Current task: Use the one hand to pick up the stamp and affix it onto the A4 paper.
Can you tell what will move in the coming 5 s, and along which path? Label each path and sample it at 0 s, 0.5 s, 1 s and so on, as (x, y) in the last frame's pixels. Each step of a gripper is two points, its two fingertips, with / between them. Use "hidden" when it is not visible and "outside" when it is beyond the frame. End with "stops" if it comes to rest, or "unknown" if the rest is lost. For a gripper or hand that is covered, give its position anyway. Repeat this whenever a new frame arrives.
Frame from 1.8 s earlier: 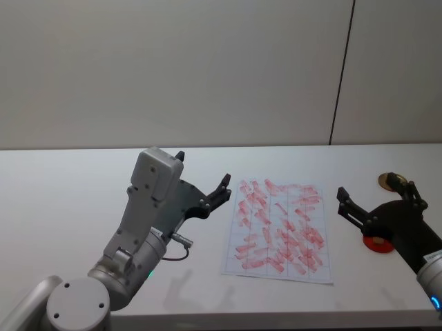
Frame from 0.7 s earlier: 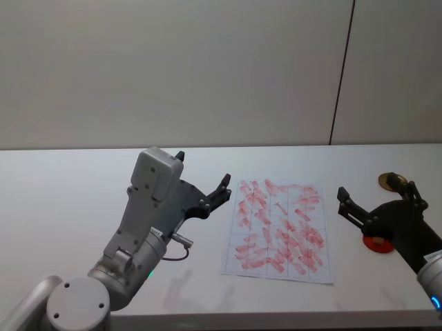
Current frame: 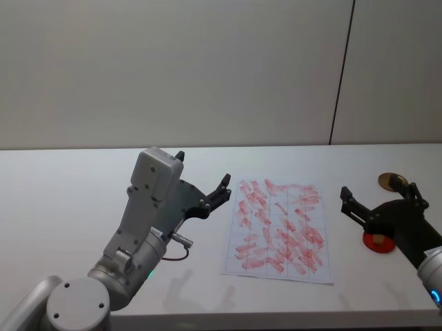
robot's right gripper: (342, 191)/(386, 179) (356, 190)/(400, 183) (368, 193)/(412, 192) (369, 203)/(411, 205) (361, 212)/(402, 215) (355, 218)/(395, 223) (359, 221)/(387, 225) (371, 223)/(381, 225) (374, 225)/(383, 227) stops

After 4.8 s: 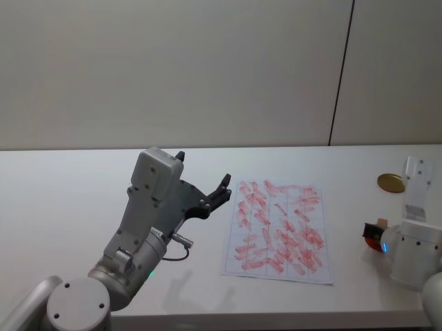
wooden stamp: (381, 232) (377, 211) (373, 190) (356, 189) (338, 221) (328, 244) (322, 255) (321, 255) (321, 256) (322, 252) (329, 229)
robot's right gripper: (373, 228)/(382, 229) (372, 220)/(381, 222) (371, 183)/(380, 185) (349, 184)/(359, 185) (329, 217)/(339, 217) (321, 240)/(330, 240) (316, 250)/(324, 250) (315, 253)/(323, 253) (315, 255)/(324, 255) (316, 254)/(325, 255) (322, 226)/(331, 227)

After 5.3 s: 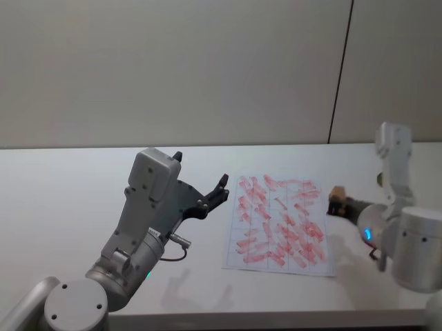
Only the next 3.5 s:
wooden stamp: (337, 201) (384, 192) (386, 208) (389, 223) (384, 228) stops
robot's right gripper: (335, 197)/(344, 197) (376, 189)/(386, 191) (394, 209)/(404, 210) (382, 218)/(391, 219) (365, 219)/(384, 222) (356, 201)/(393, 206) (364, 180)/(404, 184) (376, 166)/(418, 166)

